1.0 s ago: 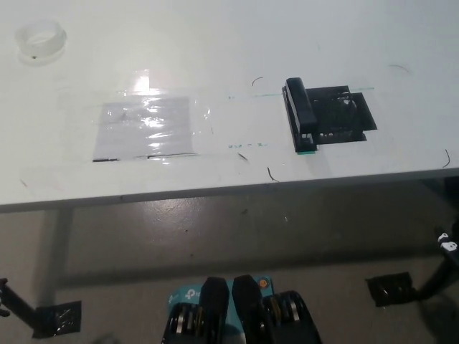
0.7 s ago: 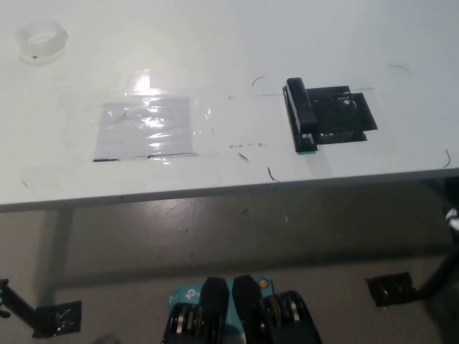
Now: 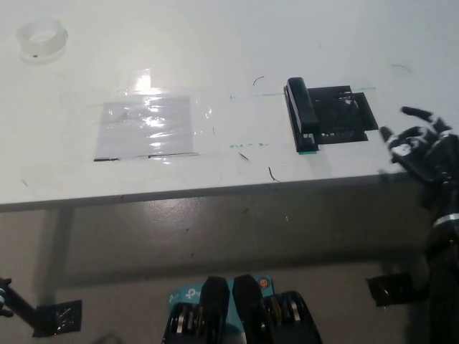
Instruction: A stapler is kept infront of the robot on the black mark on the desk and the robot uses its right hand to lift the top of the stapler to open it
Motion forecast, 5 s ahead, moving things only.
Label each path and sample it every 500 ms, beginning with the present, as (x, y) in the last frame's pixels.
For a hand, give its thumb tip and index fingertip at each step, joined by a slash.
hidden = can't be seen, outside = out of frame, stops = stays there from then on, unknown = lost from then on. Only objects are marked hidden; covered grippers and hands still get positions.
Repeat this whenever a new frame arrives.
black stapler: (301, 115) (301, 115) (301, 115) (301, 115) (299, 113) (297, 107) (294, 98) (292, 89) (293, 84) (296, 89) (301, 104)
right robot hand: (384, 130)/(403, 110) (318, 146)/(340, 133) (324, 161)/(344, 143) (322, 135)/(345, 136) (317, 108)/(340, 116) (309, 69)/(332, 77) (297, 34)/(320, 42) (288, 9)/(314, 16) (291, 0)/(318, 2) (301, 16)/(328, 16) (317, 59)/(344, 56)
left robot hand: (11, 314)/(10, 281) (11, 316)/(11, 280) (11, 317)/(10, 280) (11, 318)/(11, 281) (12, 319)/(12, 282) (12, 323)/(12, 287) (14, 325)/(13, 290) (15, 330)/(11, 295) stops

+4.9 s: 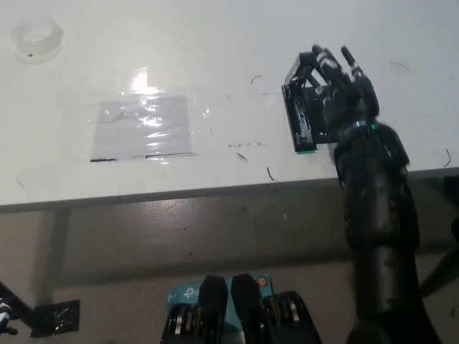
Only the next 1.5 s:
black stapler: (301, 101) (298, 115) stops
right robot hand: (316, 49)/(344, 49) (321, 100)/(345, 86) (315, 129)/(337, 131) (434, 153)/(449, 143)
left robot hand: (16, 332)/(9, 300) (15, 329)/(14, 294) (16, 322)/(14, 287) (13, 324)/(11, 290)

